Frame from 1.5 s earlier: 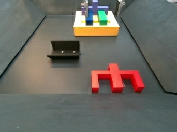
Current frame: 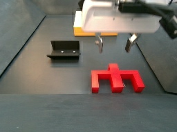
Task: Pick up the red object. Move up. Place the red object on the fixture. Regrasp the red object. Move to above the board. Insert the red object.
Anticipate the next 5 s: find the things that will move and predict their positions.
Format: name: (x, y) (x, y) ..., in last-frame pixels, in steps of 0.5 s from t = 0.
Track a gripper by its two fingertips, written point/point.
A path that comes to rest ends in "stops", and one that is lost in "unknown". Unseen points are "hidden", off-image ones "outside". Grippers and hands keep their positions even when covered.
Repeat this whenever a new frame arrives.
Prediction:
red three-pronged block: (117, 78) (117, 78) (117, 78) (118, 77) (119, 76) (120, 74) (120, 72) (122, 67) (120, 58) (108, 49) (98, 43)
gripper: (100, 50)/(125, 50) (100, 60)/(124, 59) (101, 68)/(124, 67) (102, 71)/(124, 70) (109, 69)/(119, 68) (111, 67)/(121, 66) (111, 66)/(121, 65) (112, 57)/(123, 56) (110, 54)/(121, 54) (100, 43)/(110, 42) (89, 35)/(100, 34)

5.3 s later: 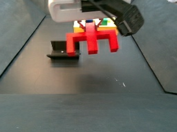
red three-pronged block: (92, 39) (83, 35) (74, 33) (67, 33) (60, 33) (54, 33) (50, 34) (52, 35) (56, 37) (61, 40) (63, 43)
gripper: (85, 31)/(95, 30) (75, 26)/(86, 25) (67, 21)/(78, 21) (58, 20)/(69, 20) (53, 20)/(64, 20) (47, 22)/(57, 22) (42, 22)/(53, 23) (45, 22)/(55, 22) (51, 26)/(60, 27) (58, 30)/(66, 31) (59, 35)/(68, 35)

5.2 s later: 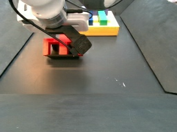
gripper: (55, 35)/(71, 35) (53, 36)/(73, 35) (52, 28)/(71, 27) (50, 27)/(69, 25) (48, 27)/(69, 25) (50, 27)/(71, 25) (52, 27)/(73, 26) (53, 33)/(73, 32) (53, 35)/(73, 34) (54, 38)/(74, 36) (59, 37)/(68, 36)

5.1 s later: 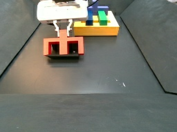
red three-pronged block: (64, 44) (66, 43) (65, 44) (63, 36) (57, 5) hidden hidden hidden hidden hidden (97, 3)
gripper: (59, 37)/(68, 36) (61, 37)/(70, 36) (60, 37)/(69, 36) (58, 32)/(68, 31) outside outside outside outside outside outside outside

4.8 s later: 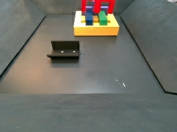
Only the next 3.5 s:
red three-pronged block: (98, 2) (97, 4) (95, 6) (96, 7) (97, 8) (97, 10) (97, 13) (97, 14)
gripper: outside outside/(101, 0) outside/(99, 0) outside/(99, 0) (93, 0)/(101, 1) (93, 6)/(100, 6) (92, 7)/(100, 7) (93, 8)/(100, 8)

